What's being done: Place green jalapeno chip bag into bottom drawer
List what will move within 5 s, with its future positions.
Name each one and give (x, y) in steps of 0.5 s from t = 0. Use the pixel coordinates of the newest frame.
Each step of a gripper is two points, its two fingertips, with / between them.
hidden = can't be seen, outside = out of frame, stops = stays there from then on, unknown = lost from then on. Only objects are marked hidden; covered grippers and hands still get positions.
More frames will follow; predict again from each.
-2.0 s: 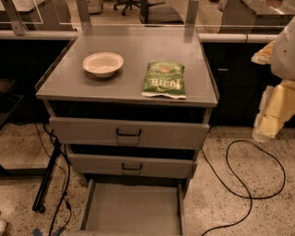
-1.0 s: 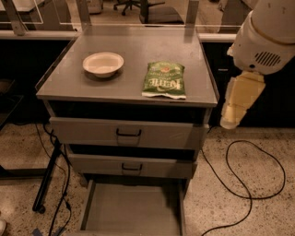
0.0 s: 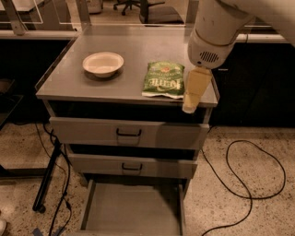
robot gripper: (188, 110)/(195, 52) (180, 104)/(186, 50) (176, 94)/(180, 46) (174, 90)/(177, 45) (174, 88)/(177, 46) (172, 87)/(175, 49) (172, 89)/(174, 53) (172, 92)/(174, 57) (173, 92)/(174, 61) (173, 91)/(174, 64) (175, 83)/(175, 73)

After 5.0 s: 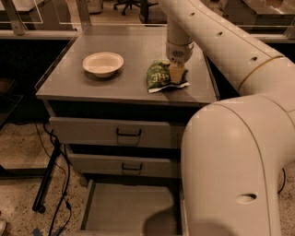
green jalapeno chip bag: (167, 77) (168, 75) (170, 72) (177, 69) (182, 75) (187, 85) (192, 95) (194, 101) (198, 118) (197, 133) (191, 143)
robot gripper: (175, 83)/(175, 73) (177, 80)/(177, 75) (179, 77)/(179, 72) (188, 76)/(187, 71) (195, 82)/(193, 77) (200, 92)/(199, 86) (206, 101)/(204, 96) (208, 107)/(206, 102) (213, 126)/(211, 119) (214, 141)/(211, 135) (207, 152)/(205, 146)

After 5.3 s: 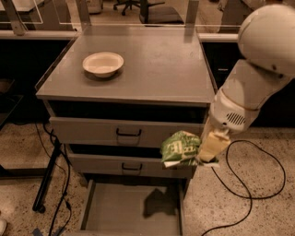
green jalapeno chip bag: (187, 150) (182, 167) (175, 182) (164, 193) (155, 198) (148, 200) (146, 201) (141, 211) (138, 219) (136, 218) (130, 213)
robot gripper: (203, 159)/(201, 153) (197, 175)/(195, 169) (189, 190)/(187, 184) (176, 199)/(175, 194) (165, 204)/(164, 199) (157, 206)/(156, 201) (155, 207)/(154, 202) (149, 217)/(148, 213) (145, 224)/(145, 220) (143, 223)/(142, 218) (136, 218)/(136, 214)

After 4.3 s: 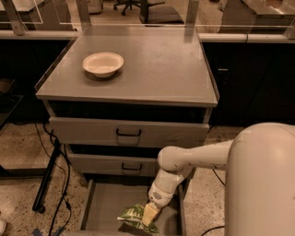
green jalapeno chip bag: (138, 219) (132, 215) (130, 214) (129, 214) (128, 215) (126, 214) (126, 212) (126, 212) (129, 213) (132, 213) (134, 214)
robot gripper: (145, 224)/(145, 220) (138, 220)/(138, 215) (135, 218)/(135, 214) (134, 219)/(134, 215) (132, 219)/(132, 215) (130, 218)/(130, 214) (130, 216)/(129, 213) (130, 217)/(129, 213) (131, 217)/(131, 213) (134, 217)/(133, 213) (135, 218)/(135, 214)

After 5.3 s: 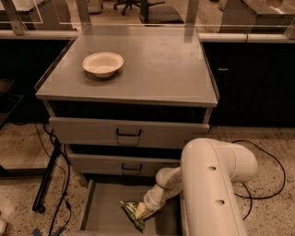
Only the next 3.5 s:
green jalapeno chip bag: (135, 214) (135, 216) (135, 218) (136, 219) (137, 221) stops
robot gripper: (136, 218)/(136, 214) (137, 220)/(136, 216) (136, 222)/(136, 218) (136, 224)/(135, 221) (136, 226)/(135, 223) (135, 229)/(135, 225) stops

